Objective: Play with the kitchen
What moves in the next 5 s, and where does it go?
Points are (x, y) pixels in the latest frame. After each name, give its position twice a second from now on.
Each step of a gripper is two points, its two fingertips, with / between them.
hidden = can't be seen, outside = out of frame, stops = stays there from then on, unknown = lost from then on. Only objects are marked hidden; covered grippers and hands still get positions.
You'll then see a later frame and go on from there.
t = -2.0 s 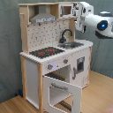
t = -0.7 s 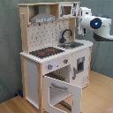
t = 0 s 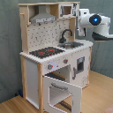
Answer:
gripper: (77, 18)/(78, 28) (76, 18)/(77, 29) (75, 18)/(77, 28) (74, 19)/(78, 28) (73, 22)/(78, 30) (73, 26)/(79, 33) (73, 30)/(80, 35) (74, 33)/(81, 37) (75, 36)/(83, 39) (74, 39)/(82, 40) (71, 40)/(79, 40)

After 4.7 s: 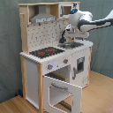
small steel pot: (69, 47) (69, 47) (69, 47) (69, 47) (69, 47) (70, 46) (72, 44) (72, 41) (68, 43) (63, 46) (60, 48)
gripper: (73, 40)/(81, 41) (70, 40)/(78, 41) (67, 44)/(75, 44) (63, 45)/(71, 46) (61, 47)/(69, 48) (63, 48)/(66, 49) (64, 44)/(64, 44) (65, 40)/(65, 40) (61, 41)/(61, 41) (56, 44)/(56, 44) (52, 45)/(52, 45)

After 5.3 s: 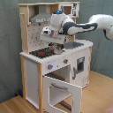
small steel pot: (57, 49) (55, 49) (52, 49) (50, 48) (47, 49) (44, 50) (43, 50) (42, 50) (40, 50) stops
gripper: (49, 46)/(49, 46) (46, 46)/(46, 46) (44, 46)/(44, 46) (42, 45)/(42, 45) (39, 46)/(39, 46) (37, 48)/(37, 48) (34, 46)/(34, 46) (32, 46)/(37, 47) (29, 38)/(38, 41) (32, 32)/(41, 36) (34, 31)/(44, 35)

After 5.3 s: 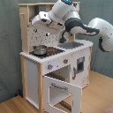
gripper: (35, 31)/(45, 35) (35, 29)/(46, 34) (36, 27)/(46, 34) (36, 25)/(45, 33) (36, 25)/(45, 34) (37, 25)/(45, 34) (40, 25)/(48, 35) (43, 26)/(50, 36) (45, 26)/(52, 36) (47, 26)/(54, 36) (49, 27)/(56, 37)

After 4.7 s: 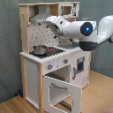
gripper: (47, 26)/(54, 36) (50, 28)/(57, 37) (53, 30)/(60, 38) (56, 34)/(63, 40) (59, 36)/(66, 41) (61, 40)/(69, 42) (65, 42)/(72, 45) (67, 46)/(72, 49) (68, 49)/(72, 54) (70, 52)/(73, 58) (71, 56)/(73, 62)

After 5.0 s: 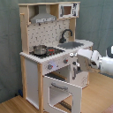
gripper: (71, 56)/(73, 62) (72, 59)/(74, 67) (74, 64)/(75, 73) (75, 70)/(76, 80) (75, 78)/(77, 88) (75, 85)/(77, 95) (75, 90)/(77, 99) (74, 93)/(77, 101) (74, 94)/(77, 103) (73, 95)/(77, 103) (73, 96)/(77, 104)

